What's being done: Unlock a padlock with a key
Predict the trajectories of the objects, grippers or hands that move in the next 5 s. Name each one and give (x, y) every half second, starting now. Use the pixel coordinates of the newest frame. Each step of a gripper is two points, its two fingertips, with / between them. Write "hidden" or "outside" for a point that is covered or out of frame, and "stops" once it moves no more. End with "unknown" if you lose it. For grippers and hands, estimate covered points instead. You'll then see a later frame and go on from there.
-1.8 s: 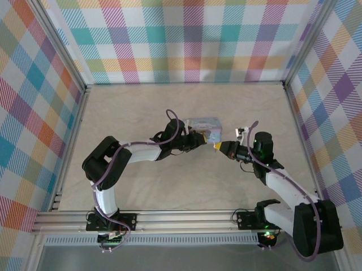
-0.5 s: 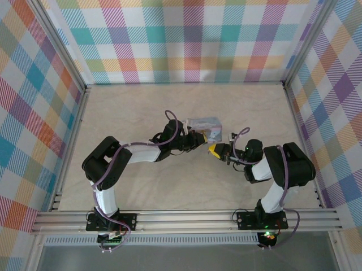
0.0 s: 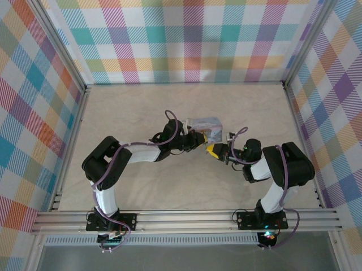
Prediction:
small teal padlock: (206, 141) (206, 140) (205, 139) (204, 139) (203, 138) (203, 138) (202, 137) (202, 136) (201, 137) (203, 143) (202, 148)
small silver key: (207, 148) (207, 147) (206, 145) (206, 144) (205, 143) (205, 142) (204, 141) (203, 140) (203, 140) (205, 147) (203, 153)
robot's left gripper: (207, 139)/(208, 139) (207, 139)/(208, 138) (206, 138)/(207, 138) (206, 136)/(207, 136) (205, 136)/(206, 136) (205, 136)/(206, 135) (205, 136)/(206, 135) (205, 135)/(205, 134) (204, 136)/(205, 135) (205, 144)/(206, 144) (203, 149)/(204, 148)
robot's right gripper: (208, 147)/(208, 147) (208, 146)/(208, 146) (208, 145)/(208, 146) (207, 142)/(207, 142) (208, 141)/(208, 142) (206, 141)/(206, 141) (205, 139)/(205, 139) (204, 137)/(204, 138) (204, 138)/(204, 138) (207, 146)/(208, 148) (215, 150)/(218, 152)

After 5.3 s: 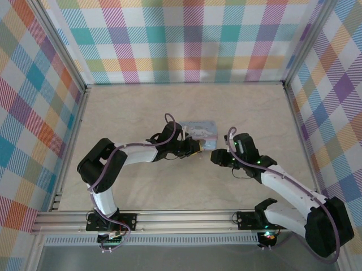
small silver key: (201, 156) hidden hidden hidden hidden hidden (195, 161) (199, 161) (201, 159) stops
robot's left gripper: (202, 149)/(203, 149) (203, 148)/(204, 147) (203, 148)/(204, 147) (204, 147)/(205, 146) (203, 146)/(204, 146) (201, 148)/(202, 148) (196, 154)/(198, 154) (197, 156)/(201, 155) (191, 154)/(196, 153) (177, 146)/(185, 145) (172, 134)/(180, 132)
robot's right gripper: (211, 155)/(216, 156) (203, 158)/(210, 156) (198, 153)/(206, 150) (198, 152)/(204, 150) (200, 151)/(202, 150) (201, 153)/(208, 151) (206, 158)/(213, 156) (206, 159)/(213, 158) (207, 153)/(212, 152) (206, 146)/(212, 146) (201, 157)/(209, 155)

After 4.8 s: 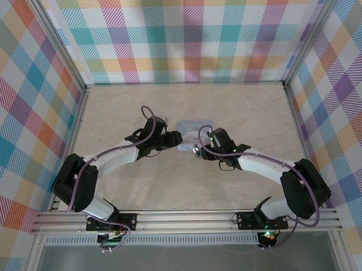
robot's right gripper: (204, 150)/(212, 149) (199, 160)/(207, 157) (195, 156)/(203, 154) (197, 157)/(202, 155) (199, 158)/(201, 157) (198, 160)/(202, 158) (198, 161)/(203, 158) (201, 160)/(201, 160) (200, 160)/(201, 160) (199, 160)/(199, 159) (197, 158)/(198, 158)

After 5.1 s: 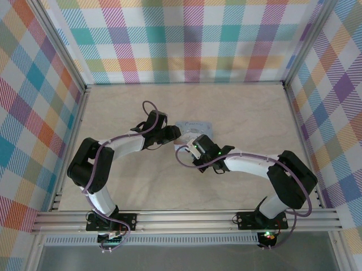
robot's left gripper: (173, 135)/(180, 133) (174, 134)/(180, 132) (174, 133)/(180, 131) (174, 133)/(180, 130) (176, 134)/(182, 132) (175, 134)/(181, 132) (171, 133)/(178, 130) (166, 134)/(173, 132) (162, 136)/(169, 134) (160, 139)/(168, 137) (151, 140)/(167, 135)
robot's right gripper: (197, 158)/(197, 158) (195, 156)/(195, 155) (193, 154)/(193, 154) (192, 153)/(193, 152) (188, 149)/(189, 149) (189, 147)/(189, 147) (194, 146)/(194, 145) (207, 138)/(207, 138) (238, 134)/(238, 134) (240, 137)/(240, 137) (237, 130)/(249, 129)

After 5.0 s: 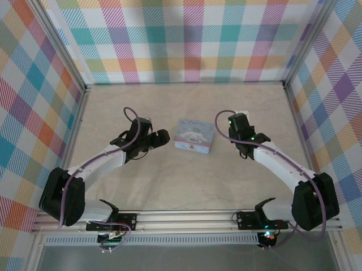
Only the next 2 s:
robot's left gripper: (152, 140)/(167, 136) (121, 129)/(142, 125) (100, 140)/(120, 136) (112, 136)/(132, 134) (113, 133)/(132, 132)
robot's right gripper: (237, 130)/(248, 129) (246, 128)/(267, 132) (249, 134)/(269, 138) (244, 130)/(263, 132) (243, 130)/(262, 131)

